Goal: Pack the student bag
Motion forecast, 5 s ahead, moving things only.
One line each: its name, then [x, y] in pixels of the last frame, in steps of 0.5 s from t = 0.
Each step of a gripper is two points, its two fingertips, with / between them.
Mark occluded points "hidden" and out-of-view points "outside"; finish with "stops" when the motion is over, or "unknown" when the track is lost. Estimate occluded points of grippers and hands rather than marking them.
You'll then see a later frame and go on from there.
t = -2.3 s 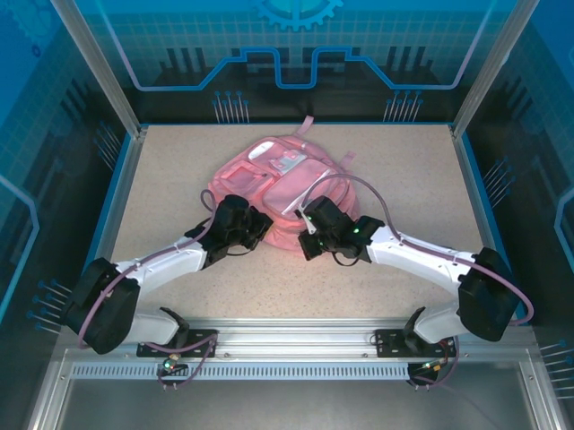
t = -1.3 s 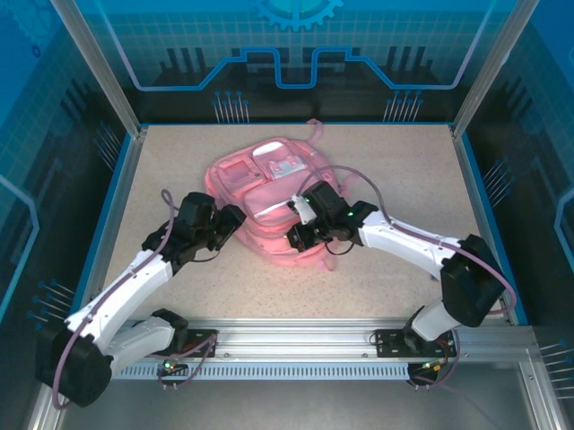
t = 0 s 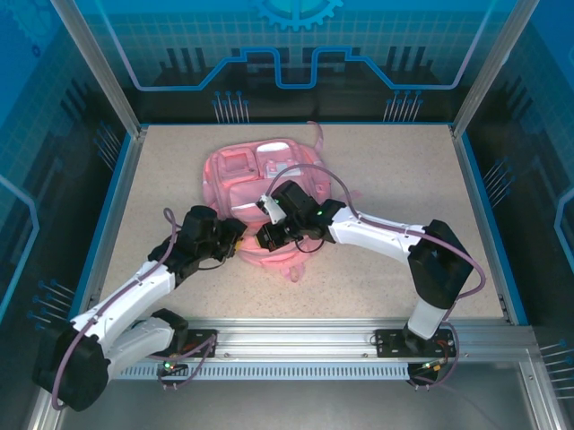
pink backpack: [267, 202] [267, 203] [266, 204] [257, 208] [248, 210] [248, 210] [247, 211] [247, 211] [247, 211] [248, 212] [253, 213]
robot's left gripper: [241, 238]/[245, 228] [243, 233]/[244, 232] [235, 236]/[236, 235] [207, 239]/[218, 225] [218, 244]/[225, 232] [223, 238]/[224, 237] [219, 241]/[220, 240] [219, 240]/[220, 239] [219, 240]/[220, 239] stops
robot's right gripper: [259, 242]/[259, 242] [273, 242]/[273, 241] [312, 233]/[313, 232] [265, 246]/[266, 246] [237, 248]/[237, 248] [247, 251]/[248, 251] [295, 227]/[296, 227] [273, 242]/[286, 233] [268, 252]/[276, 246] [285, 235]/[286, 235] [303, 217]/[303, 217]

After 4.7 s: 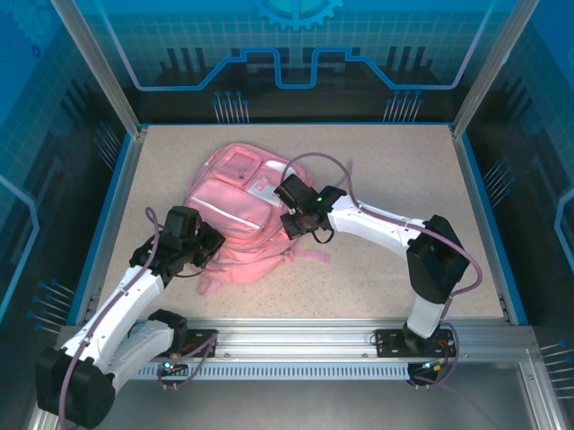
pink backpack: [248, 212] [256, 213] [272, 216] stops
robot's left gripper: [220, 241]/[221, 240] [221, 243]/[233, 229] [237, 216]/[252, 207] [268, 198]/[277, 196] [264, 202]/[271, 200] [264, 204]/[271, 201] [264, 204]/[271, 202] [264, 205]/[270, 203] [265, 206]/[270, 204] [261, 201]/[276, 195] [268, 245]/[286, 243]
robot's right gripper: [296, 224]/[297, 224] [311, 217]/[311, 217] [309, 208]/[328, 205] [289, 216]/[308, 213] [283, 229]/[300, 224] [290, 240]/[302, 234] [293, 242]/[301, 238] [298, 242]/[298, 242] [288, 251]/[291, 249] [312, 227]/[331, 228] [313, 223]/[336, 232]

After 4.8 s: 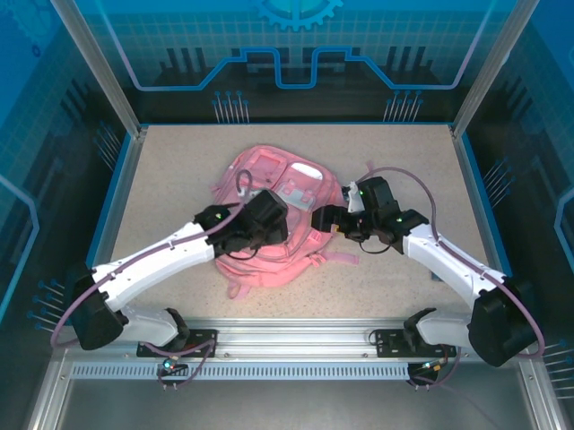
pink backpack: [273, 216] [274, 216] [274, 216] [273, 216] [272, 216] [274, 217] [281, 219] [287, 221] [291, 222] [292, 221] [294, 218]
robot's left gripper: [262, 231]/[280, 229] [280, 249]/[294, 247] [282, 251]/[290, 250] [284, 251]/[285, 251] [282, 251]/[282, 251] [275, 252]/[275, 252] [258, 251]/[259, 251] [308, 246]/[308, 246] [327, 247]/[327, 247] [310, 251]/[311, 251] [266, 244]/[266, 244]
robot's right gripper: [312, 222]/[335, 229] [316, 222]/[339, 233] [318, 221]/[341, 233] [312, 221]/[329, 234] [287, 226]/[296, 233] [292, 229]/[294, 229] [299, 219]/[313, 225] [333, 214]/[350, 225] [330, 224]/[338, 232] [334, 227]/[336, 229] [336, 222]/[338, 224]

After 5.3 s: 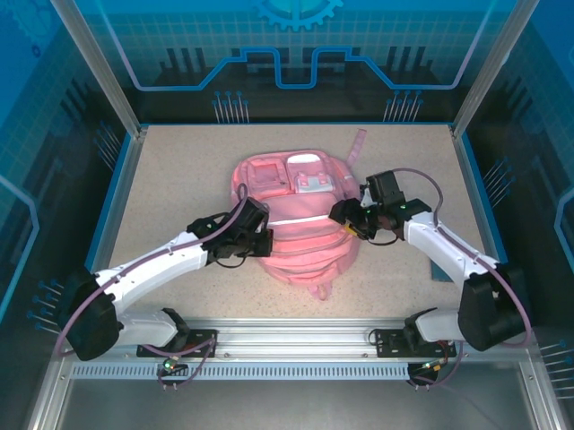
small teal wallet: [444, 264] [444, 264] [444, 264] [444, 264] [444, 264] [444, 264] [444, 264] [432, 262] [416, 259] [400, 256] [394, 255]
robot's left gripper: [268, 245]/[268, 245] [294, 250]/[294, 250] [294, 250]/[294, 250] [279, 240]/[279, 240] [262, 233]/[265, 233] [232, 226]/[261, 225] [219, 224]/[252, 221] [219, 225]/[252, 222] [220, 225]/[253, 222] [223, 227]/[256, 224] [225, 228]/[257, 224]
robot's right gripper: [331, 217]/[345, 227] [311, 229]/[326, 242] [314, 237]/[318, 241] [316, 236]/[317, 237] [294, 234]/[301, 239] [317, 211]/[345, 215] [389, 215]/[420, 226] [422, 241]/[445, 264] [419, 236]/[438, 261] [379, 234]/[400, 254] [384, 235]/[410, 252]

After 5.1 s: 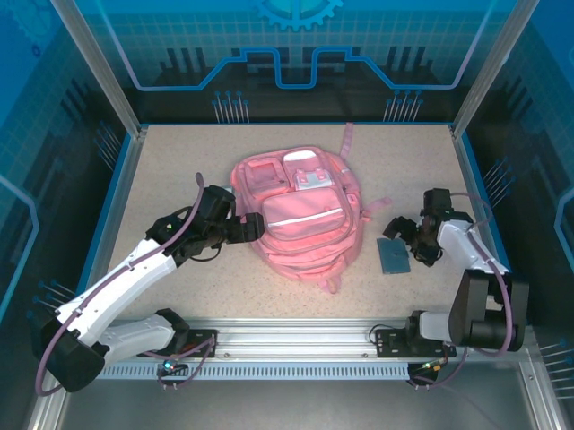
small teal wallet: [394, 255] [391, 255] [386, 253] [380, 250] [384, 238] [385, 223] [375, 221] [369, 221] [354, 230] [337, 229] [325, 217]
robot's left gripper: [225, 228]/[257, 224] [225, 228]/[258, 225] [225, 228]/[258, 225] [226, 228]/[258, 225] [228, 227]/[260, 224] [257, 223]/[287, 228] [304, 222]/[321, 235] [313, 227]/[318, 231] [315, 210]/[316, 211] [316, 201]/[316, 202] [319, 200]/[320, 200]
robot's right gripper: [389, 237]/[415, 255] [383, 247]/[405, 264] [378, 246]/[396, 260] [383, 252]/[393, 260] [384, 248]/[387, 249] [393, 223]/[395, 224] [381, 223]/[382, 224] [379, 227]/[381, 227] [363, 235]/[365, 235] [347, 235]/[348, 236] [333, 221]/[335, 223]

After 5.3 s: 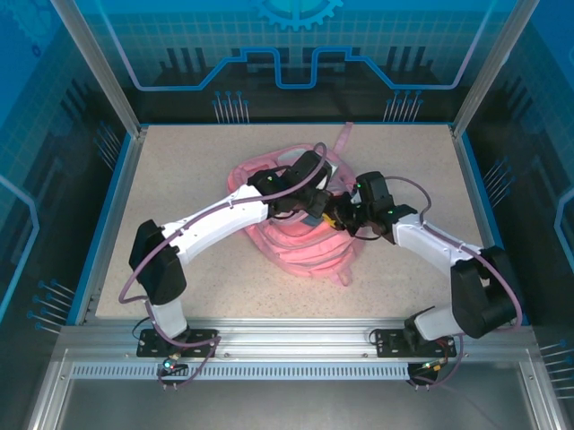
robot's left gripper: [319, 198]/[320, 198] [313, 191]/[317, 193] [269, 192]/[292, 192] [249, 226]/[270, 229] [260, 228]/[272, 232] [268, 233]/[272, 234] [268, 233]/[268, 233] [277, 244]/[277, 244] [287, 236]/[300, 240] [243, 218]/[264, 212] [249, 230]/[263, 219]
robot's right gripper: [322, 212]/[324, 216] [316, 204]/[321, 213] [338, 220]/[354, 235] [325, 213]/[348, 225] [316, 220]/[339, 230] [312, 223]/[335, 232] [300, 234]/[319, 240] [287, 229]/[298, 233] [303, 222]/[315, 227] [298, 249]/[315, 245] [288, 254]/[299, 250]

